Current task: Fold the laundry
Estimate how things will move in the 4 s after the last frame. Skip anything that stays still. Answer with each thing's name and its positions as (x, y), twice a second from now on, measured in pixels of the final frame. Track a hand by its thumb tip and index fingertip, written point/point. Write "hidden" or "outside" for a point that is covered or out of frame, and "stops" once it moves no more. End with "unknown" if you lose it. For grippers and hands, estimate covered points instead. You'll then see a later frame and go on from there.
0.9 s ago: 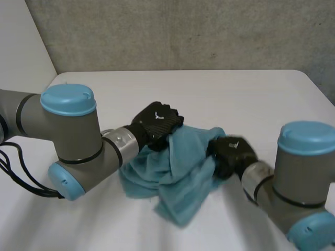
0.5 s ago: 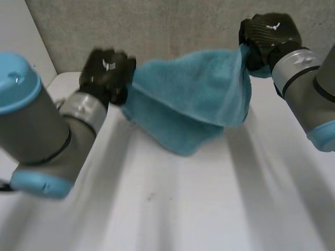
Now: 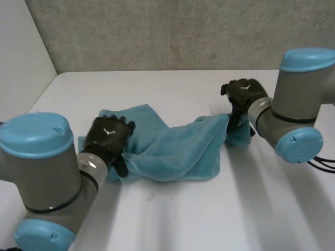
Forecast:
teal towel: (167, 147) (168, 159) (168, 159) (168, 159) (158, 144) (133, 135) (120, 133) (121, 135) (126, 132)
left hand: (124, 174)/(132, 127) (103, 150)/(119, 109) (96, 153)/(107, 127) (89, 156)/(95, 145) (75, 111)/(77, 103) (69, 81)/(71, 74) (62, 79)/(63, 73) (63, 84)/(65, 78) (58, 89)/(59, 82)
right hand: (230, 129)/(222, 93) (242, 169)/(225, 128) (244, 182)/(229, 146) (247, 195)/(233, 165) (236, 187)/(221, 154) (181, 179)/(163, 139) (187, 174)/(173, 141) (189, 152)/(178, 135) (211, 152)/(202, 132)

